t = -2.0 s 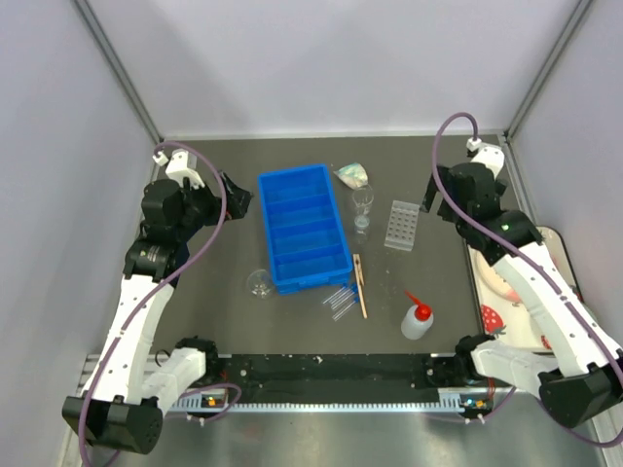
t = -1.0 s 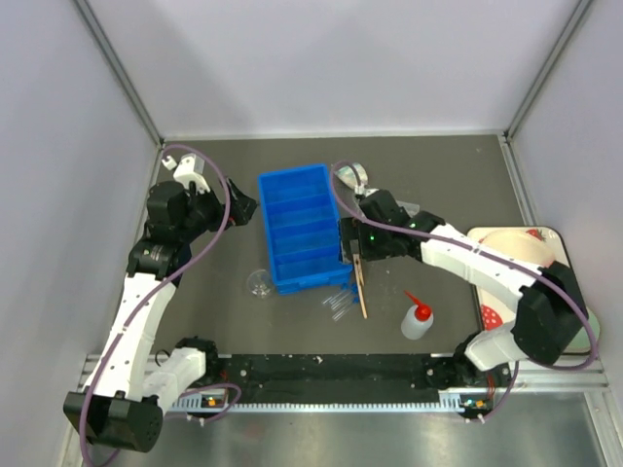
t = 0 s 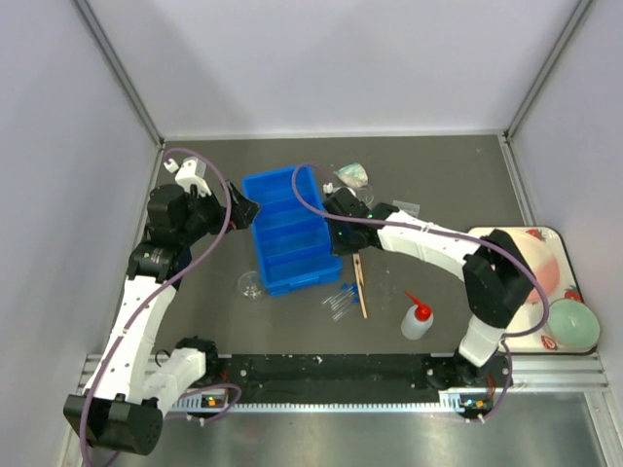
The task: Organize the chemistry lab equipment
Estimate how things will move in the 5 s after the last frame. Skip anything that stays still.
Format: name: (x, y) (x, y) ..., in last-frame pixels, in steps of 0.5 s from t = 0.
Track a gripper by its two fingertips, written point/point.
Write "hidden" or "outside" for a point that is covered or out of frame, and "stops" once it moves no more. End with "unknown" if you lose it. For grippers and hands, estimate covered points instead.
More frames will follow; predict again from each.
blue compartment bin: (290, 231) (279, 211) (278, 202) stops
robot's left gripper: (230, 210)/(259, 205) (229, 210)/(258, 206) (229, 211)/(258, 207) (248, 212)/(277, 214) (311, 257)/(336, 277) (300, 272)/(322, 294) (303, 277)/(324, 298) (307, 283)/(326, 305) (308, 288)/(326, 309) (320, 288)/(333, 304) (326, 292)/(333, 301)
robot's right gripper: (335, 252)/(335, 252) (320, 233)/(320, 233) (311, 222)/(331, 220) (359, 206)/(393, 202) (399, 240)/(434, 238) (398, 252)/(432, 250) (396, 255)/(430, 252) stops

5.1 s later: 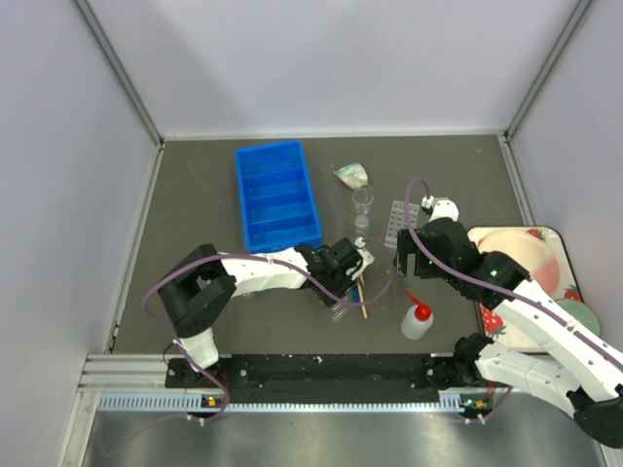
blue-capped test tube: hidden hidden hidden hidden hidden hidden (334, 269) (343, 287) stops
robot's left gripper: (325, 292)/(333, 301) (322, 289)/(333, 302) (318, 292)/(329, 304) (318, 294)/(323, 299) (318, 295)/(320, 297) (311, 289)/(313, 292) (321, 280)/(323, 283) (331, 299)/(332, 302) stops
robot's right gripper: (397, 259)/(430, 257) (396, 260)/(429, 258) (395, 260)/(429, 258) (396, 261)/(429, 259) (396, 262)/(430, 260) (391, 267)/(424, 263) (370, 281)/(395, 270) (354, 280)/(368, 266) (348, 278)/(355, 270) (346, 282)/(350, 276) (346, 279)/(347, 278)

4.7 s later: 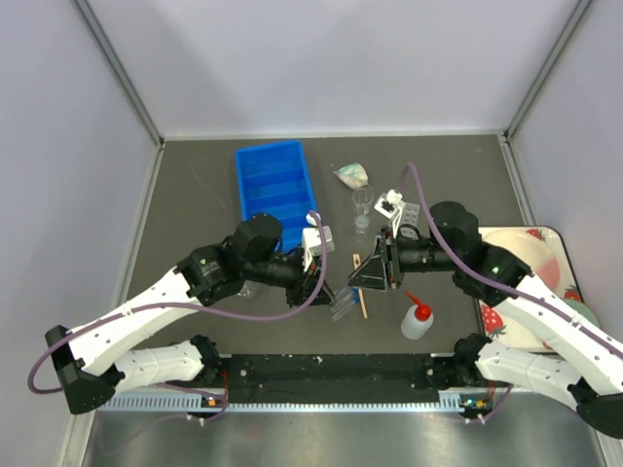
blue-capped test tube: (341, 293) (341, 289) (384, 227) (402, 196) (407, 194) (412, 197) (416, 199) (416, 203) (416, 205) (416, 207) hidden
robot's left gripper: (334, 298)/(335, 301) (329, 279)/(339, 307) (289, 244)/(317, 268) (267, 251)/(299, 271) (270, 252)/(301, 272) (271, 253)/(301, 273) (271, 253)/(301, 274) (271, 253)/(301, 274) (271, 253)/(301, 275) (271, 253)/(301, 275) (286, 257)/(315, 278)
robot's right gripper: (346, 282)/(349, 278) (346, 278)/(347, 277) (377, 219)/(379, 219) (405, 179)/(407, 180) (427, 180)/(429, 180) (423, 189)/(425, 189) (420, 194)/(422, 195) (419, 199)/(421, 199) (419, 202)/(421, 202) (413, 202)/(426, 204) (417, 203)/(433, 205)

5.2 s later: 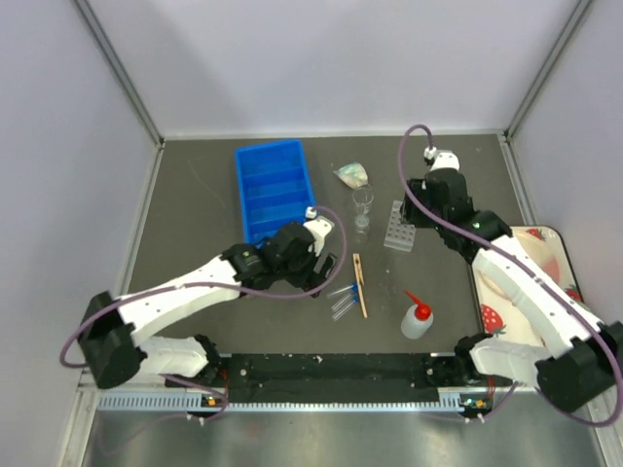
blue-capped test tube: (342, 291) (342, 291) (342, 291) (342, 291) (340, 291) (339, 291) (333, 292) (338, 286) (330, 289) (325, 293) (325, 288)
robot's left gripper: (298, 265)/(325, 283) (308, 271)/(328, 287) (316, 277)/(333, 294) (315, 284)/(329, 299) (326, 281)/(339, 294) (338, 287)/(341, 290) (330, 294)/(332, 297) (334, 289)/(336, 292) (330, 288)/(331, 291) (328, 287)/(329, 291) (325, 278)/(329, 285)
robot's right gripper: (405, 208)/(421, 209) (412, 232)/(429, 232) (412, 241)/(429, 240) (412, 241)/(428, 240) (412, 241)/(428, 240) (412, 246)/(428, 245) (411, 248)/(426, 247) (381, 244)/(392, 239) (341, 267)/(347, 260) (328, 278)/(332, 272) (328, 274)/(330, 272)

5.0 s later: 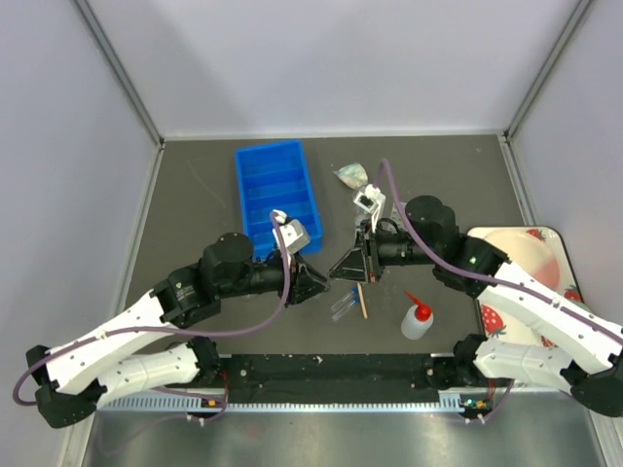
blue-capped test tube: (324, 289) (337, 259) hidden (411, 207) (415, 206) stops
robot's left gripper: (326, 278)/(329, 285) (299, 242)/(328, 265) (282, 251)/(312, 272) (278, 256)/(308, 278) (280, 257)/(309, 279) (280, 258)/(309, 280) (280, 258)/(309, 280) (281, 258)/(310, 281) (282, 259)/(311, 281) (299, 261)/(327, 282) (311, 278)/(335, 298)
robot's right gripper: (328, 274)/(330, 272) (343, 244)/(345, 243) (403, 199)/(407, 199) (422, 198)/(425, 198) (422, 195)/(425, 196) (420, 203)/(423, 203) (420, 204)/(423, 204) (419, 206)/(421, 207) (412, 208)/(427, 211) (422, 194)/(440, 198) (416, 216)/(435, 216)

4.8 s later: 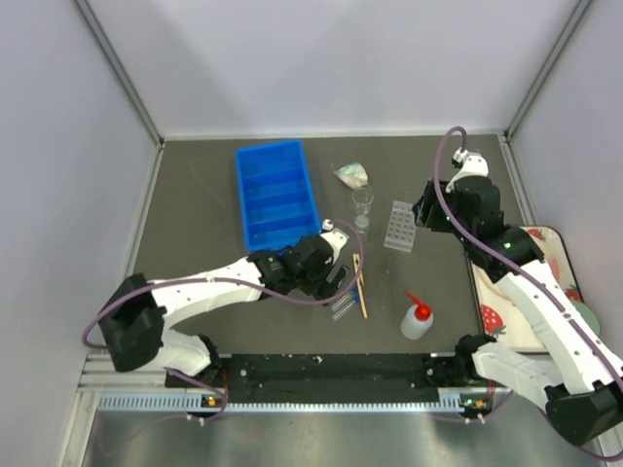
blue-capped test tube: (344, 301) (343, 300) (342, 299) hidden (345, 291) (345, 299) (342, 305) (339, 307) (339, 306) (364, 260) hidden
robot's left gripper: (307, 273)/(333, 292) (318, 282)/(341, 303) (320, 287)/(341, 306) (334, 293)/(334, 293) (336, 293)/(336, 293) (338, 306)/(338, 306) (338, 308)/(338, 308) (337, 306)/(337, 306) (331, 287)/(342, 317) (307, 270)/(330, 296) (295, 264)/(321, 289)
robot's right gripper: (415, 207)/(435, 208) (415, 227)/(434, 227) (415, 228)/(433, 228) (415, 231)/(433, 230) (397, 239)/(412, 236) (362, 265)/(367, 256) (346, 296)/(349, 286) (341, 302)/(342, 295) (341, 297)/(341, 295) (356, 259)/(358, 258) (410, 212)/(412, 212)

